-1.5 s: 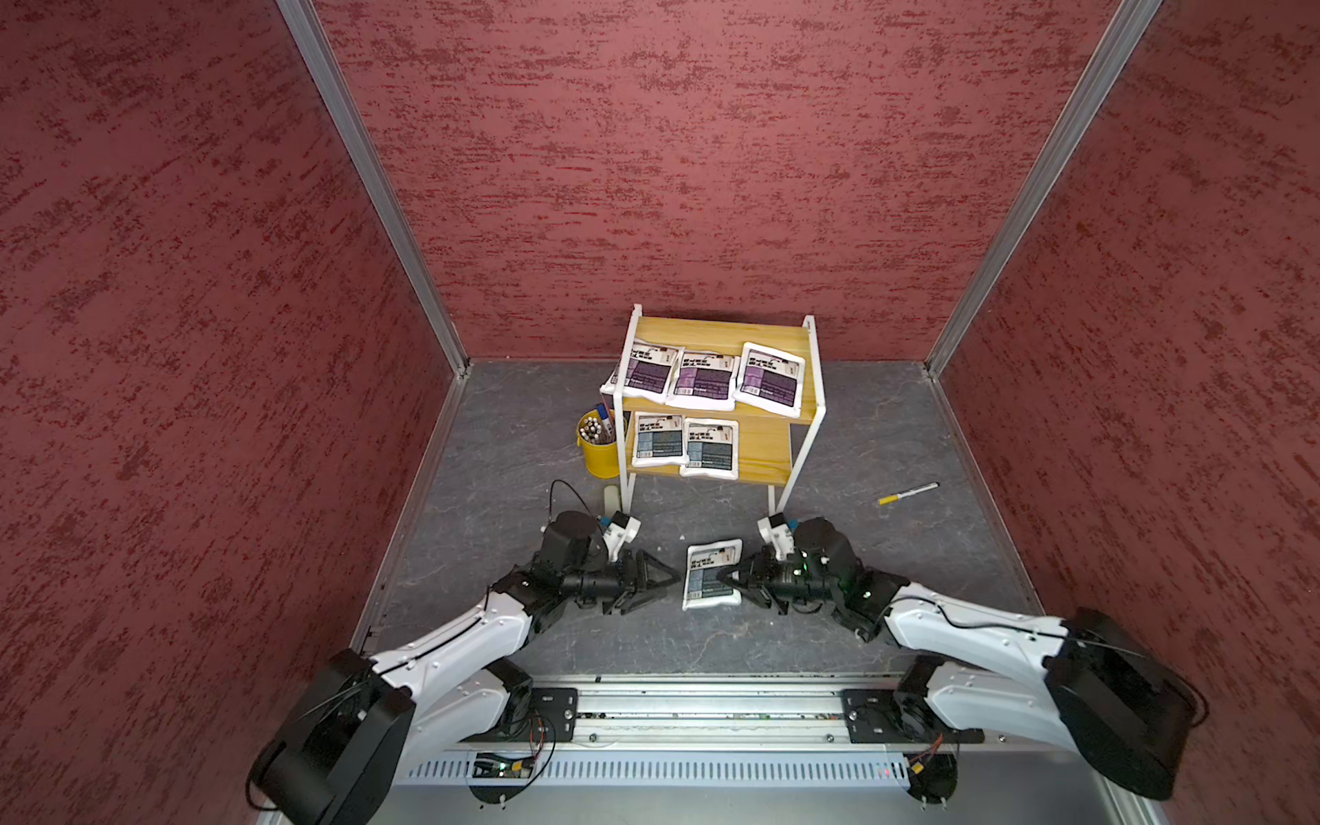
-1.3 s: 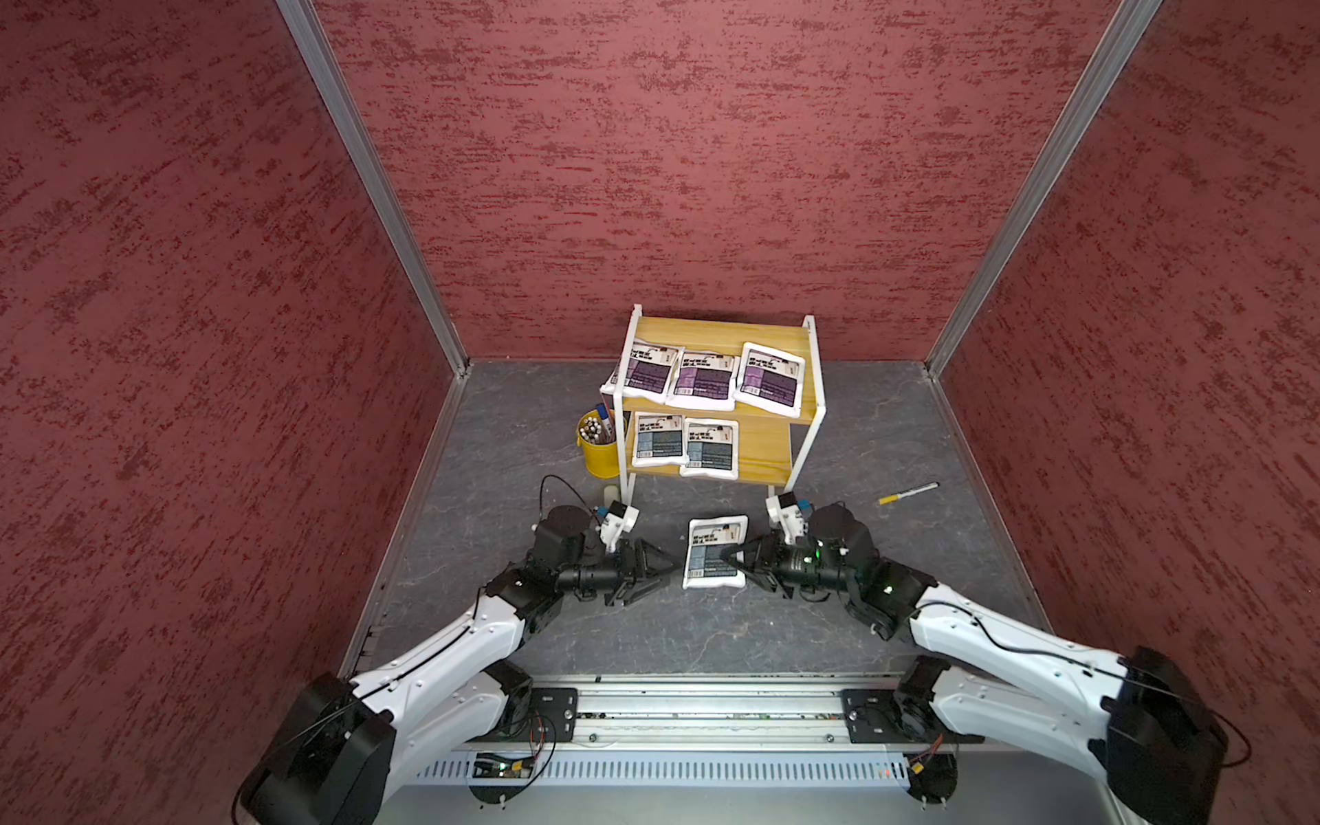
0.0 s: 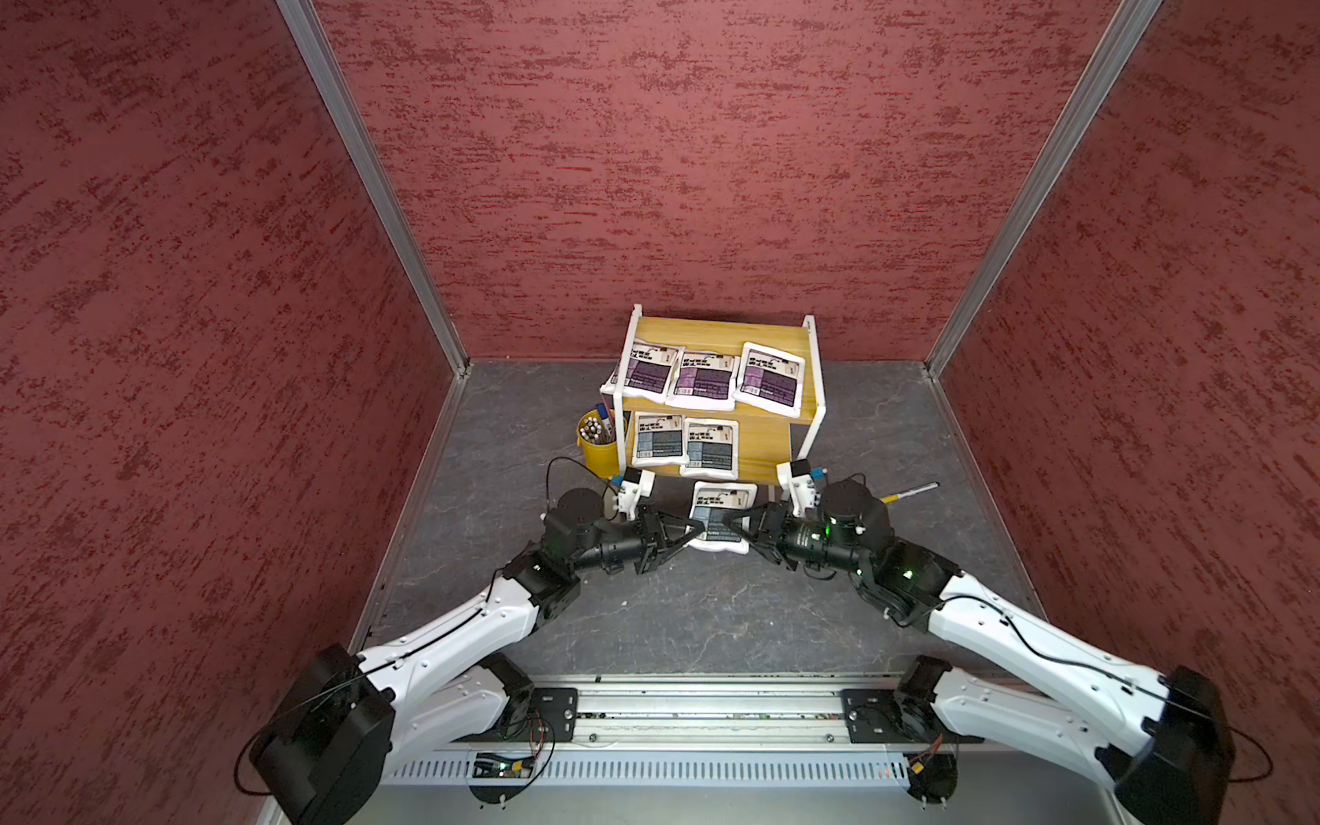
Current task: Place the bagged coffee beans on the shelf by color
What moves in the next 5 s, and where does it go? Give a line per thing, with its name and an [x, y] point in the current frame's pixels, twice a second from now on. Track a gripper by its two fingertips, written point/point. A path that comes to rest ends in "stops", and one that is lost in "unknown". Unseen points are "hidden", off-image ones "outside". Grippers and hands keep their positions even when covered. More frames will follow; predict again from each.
white coffee bag with grey-blue label: [720, 516] [734, 488] [746, 465] [752, 457] [756, 450] stops
robot's left gripper: [702, 530]/[704, 528] [712, 501]/[713, 499] [728, 474]/[730, 472] [734, 468]/[736, 466] [744, 456]/[746, 455] [750, 454]/[752, 453] [746, 455]/[749, 454] [749, 453]/[755, 450] [743, 458]/[758, 450] [737, 462]/[754, 454] [743, 451]/[759, 445]
robot's right gripper: [724, 519]/[730, 525] [785, 509]/[797, 525] [797, 500]/[812, 520] [797, 500]/[812, 520] [798, 504]/[813, 524] stops

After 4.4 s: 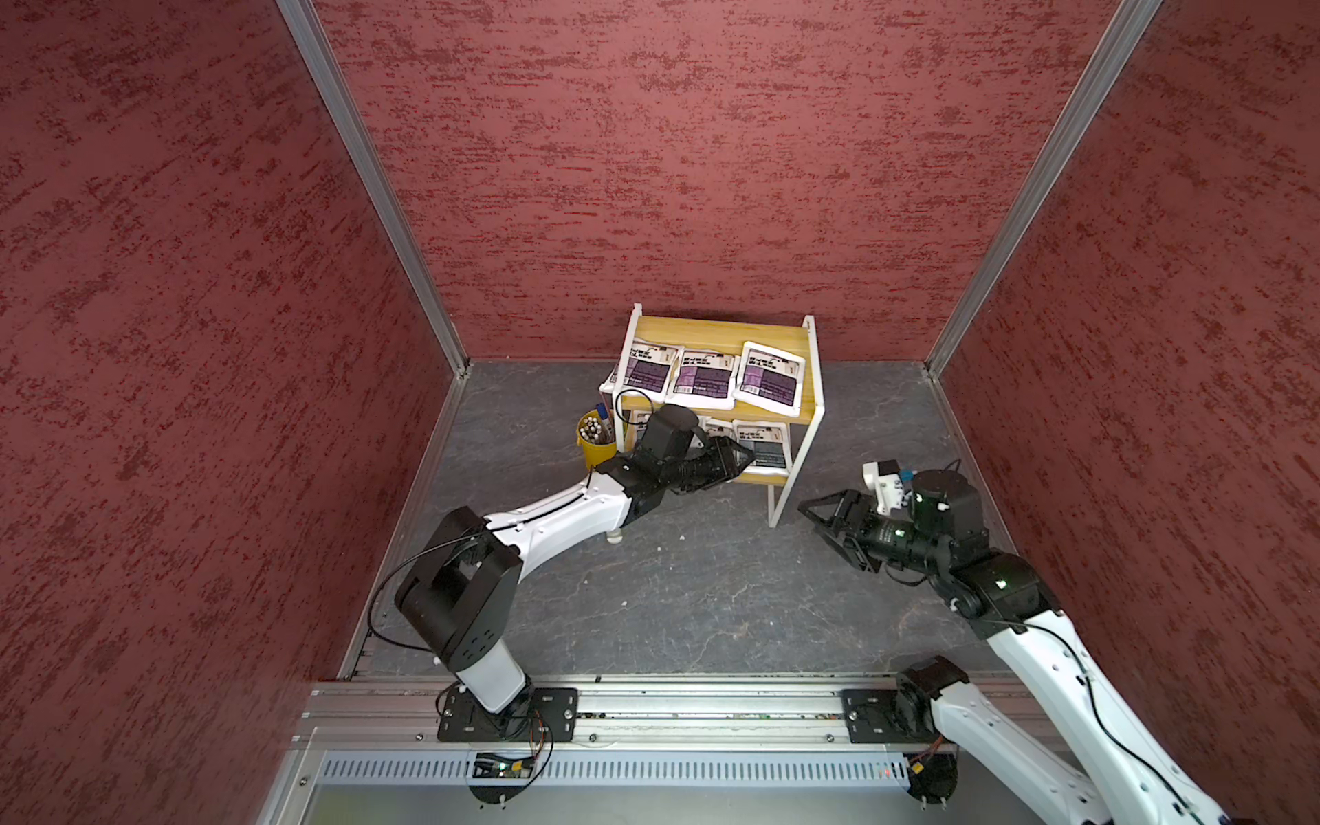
robot's left gripper: [737, 462]/[753, 455] [743, 451]/[759, 445] [736, 455]/[752, 449] [697, 491]/[713, 486] [596, 512]/[626, 501] [509, 504]/[554, 481] [502, 474]/[548, 464] [516, 466]/[560, 465] [524, 453]/[571, 455] stops
robot's right gripper: [800, 507]/[814, 528] [799, 509]/[813, 530] [799, 509]/[813, 531] [799, 509]/[813, 530] [812, 484]/[836, 503] [834, 481]/[871, 489] [854, 471]/[896, 474] [851, 472]/[891, 475] [842, 452]/[889, 454] stops

